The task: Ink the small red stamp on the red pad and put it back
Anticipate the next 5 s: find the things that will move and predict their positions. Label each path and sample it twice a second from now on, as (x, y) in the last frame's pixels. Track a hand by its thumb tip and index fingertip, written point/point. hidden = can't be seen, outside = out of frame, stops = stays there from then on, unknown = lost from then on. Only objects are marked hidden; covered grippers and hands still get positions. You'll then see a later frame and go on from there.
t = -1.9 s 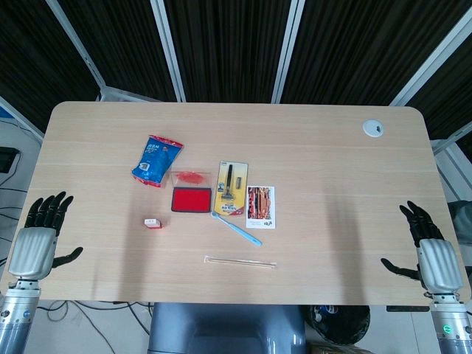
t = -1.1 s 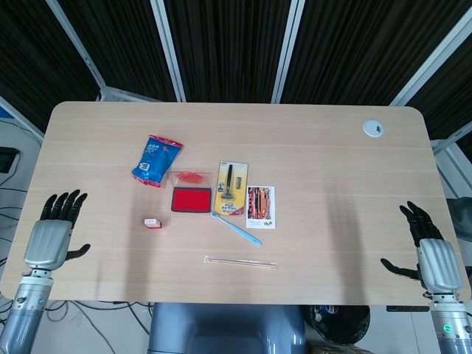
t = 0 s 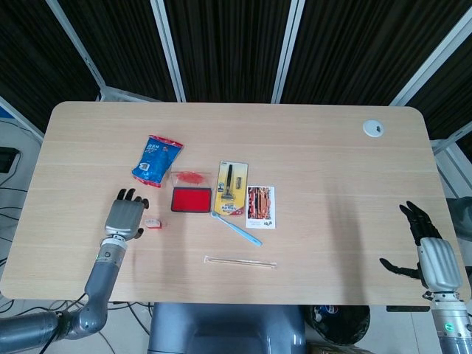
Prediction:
left robot hand: (142, 230)/(147, 206) (149, 229)/(153, 211) (150, 228)/(154, 215) (151, 228)/(155, 218) (153, 225)/(157, 215) (160, 217)/(165, 207) (172, 208)/(177, 198) (183, 205)/(189, 196) stops

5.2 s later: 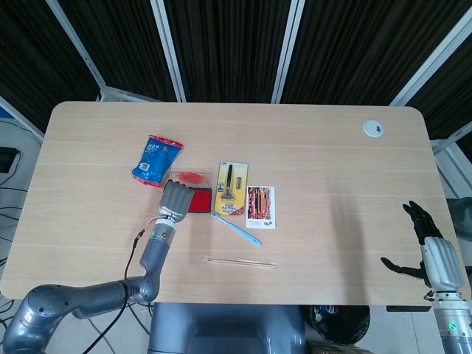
left robot hand: (184, 206)/(189, 198) (184, 206)/(190, 198) (184, 206)/(189, 198) (184, 207)/(189, 199) (181, 207)/(187, 198) (165, 214)/(170, 204) (149, 222)/(154, 212) (152, 225)/(157, 215) (154, 226)/(159, 216) (154, 226)/(159, 215) (153, 227)/(159, 211)

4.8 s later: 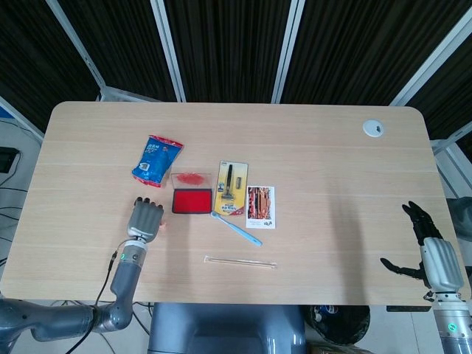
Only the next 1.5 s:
left robot hand: (153, 226)/(159, 215) (151, 227)/(159, 206) (145, 225)/(157, 182) (102, 240)/(101, 192)

